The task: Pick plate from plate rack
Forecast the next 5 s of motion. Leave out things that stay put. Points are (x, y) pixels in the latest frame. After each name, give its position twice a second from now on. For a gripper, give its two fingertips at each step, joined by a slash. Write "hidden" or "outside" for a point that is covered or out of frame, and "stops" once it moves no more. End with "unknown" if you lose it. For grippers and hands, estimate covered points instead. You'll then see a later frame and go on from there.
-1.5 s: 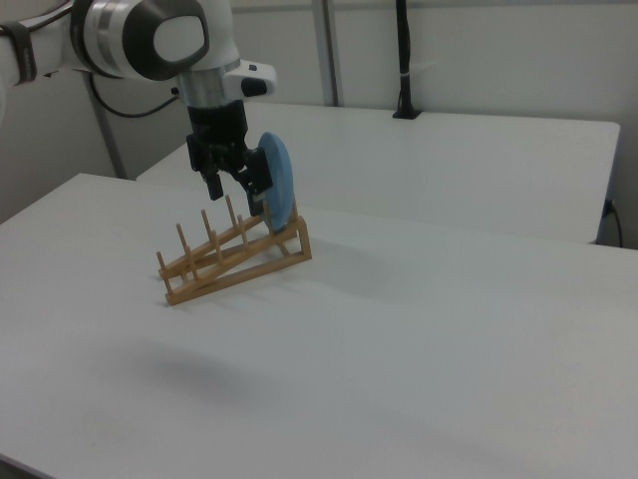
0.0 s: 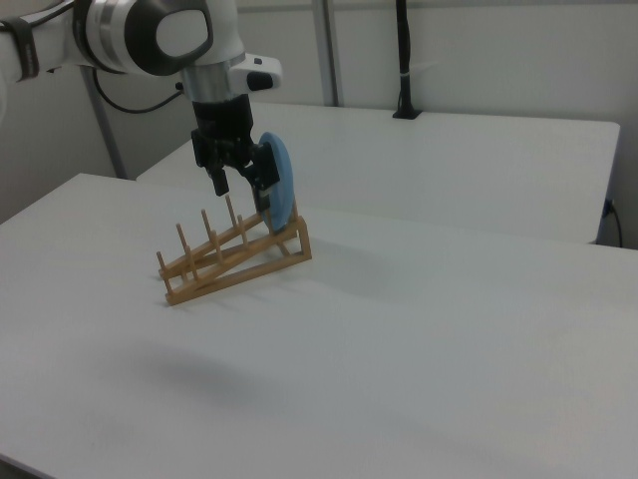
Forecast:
blue plate: (274, 182) (274, 182) (274, 182) (274, 182) (274, 182) (274, 182) (274, 182) (274, 182) (275, 175) (276, 164) (284, 137)
gripper: (265, 209)/(227, 195) (266, 210)/(228, 196) (267, 211)/(227, 199) (290, 157)/(248, 150) (292, 130)/(253, 133) (295, 146)/(264, 152) (291, 143)/(268, 150) (294, 150)/(274, 158) (290, 151)/(283, 153) (288, 151)/(286, 152) (295, 126)/(293, 127)

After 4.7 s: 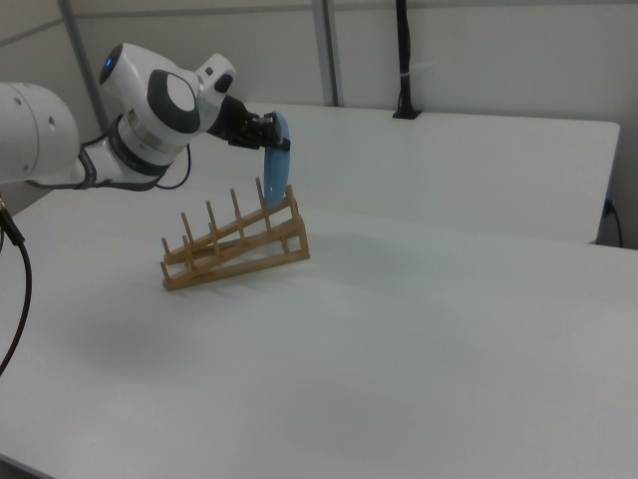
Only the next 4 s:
blue plate: (276, 160) (288, 124) (301, 89) (297, 139) (285, 234) (278, 301) (283, 305) (286, 309) (286, 309)
gripper: (289, 146)/(287, 147) (298, 112)/(296, 113) (315, 81)/(313, 80) (303, 165)/(301, 163) (299, 258)/(296, 256) (326, 315)/(323, 313) (336, 335)/(320, 326) (365, 319)/(325, 297) (296, 239)/(256, 225)

